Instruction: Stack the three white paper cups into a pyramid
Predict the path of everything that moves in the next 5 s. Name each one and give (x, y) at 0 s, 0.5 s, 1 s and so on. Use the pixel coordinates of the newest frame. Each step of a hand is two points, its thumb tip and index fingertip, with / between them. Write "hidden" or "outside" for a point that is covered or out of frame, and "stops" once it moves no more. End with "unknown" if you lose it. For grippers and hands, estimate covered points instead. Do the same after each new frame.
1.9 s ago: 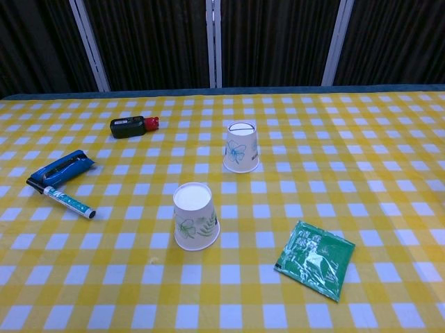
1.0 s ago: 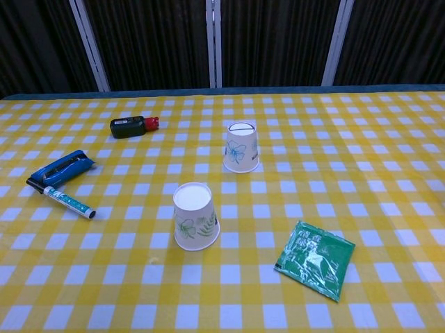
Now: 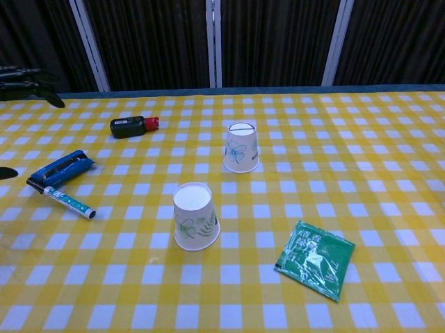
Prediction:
white paper cup with green flower: (195, 217) (195, 217) (195, 218) (193, 210) (195, 167) (202, 143) (213, 133) (223, 140) (224, 144) stops
white paper cup with black-marked base: (241, 147) (241, 147) (241, 147) (241, 147) (241, 147) (242, 147) (248, 147) (260, 148) stops
left robot hand: (16, 173)/(63, 106) (102, 191)/(150, 142) (154, 208)/(198, 170) (175, 209)/(207, 183) (177, 164)/(204, 139) (188, 139)/(211, 117) (201, 128)/(222, 108) (214, 136)/(234, 117) (210, 137)/(231, 99) (136, 119)/(160, 60) outside

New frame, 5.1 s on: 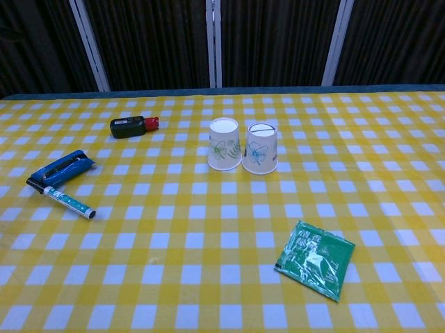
white paper cup with blue and purple flowers: hidden hidden hidden hidden hidden (437, 194) (391, 128) (301, 85) (245, 88) (239, 103) (244, 108)
right robot hand: outside outside outside outside outside outside (397, 129)/(377, 107) (303, 83)/(287, 63) (243, 86)/(230, 68) (237, 100)/(224, 83) (243, 106)/(227, 83)

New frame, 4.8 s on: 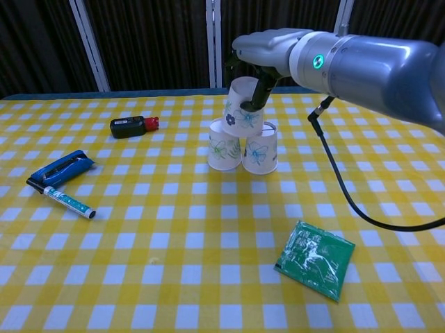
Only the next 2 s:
right robot hand: (241, 105)/(229, 88) (245, 106)/(225, 74) (286, 104)/(260, 58) (343, 102)/(316, 47) outside

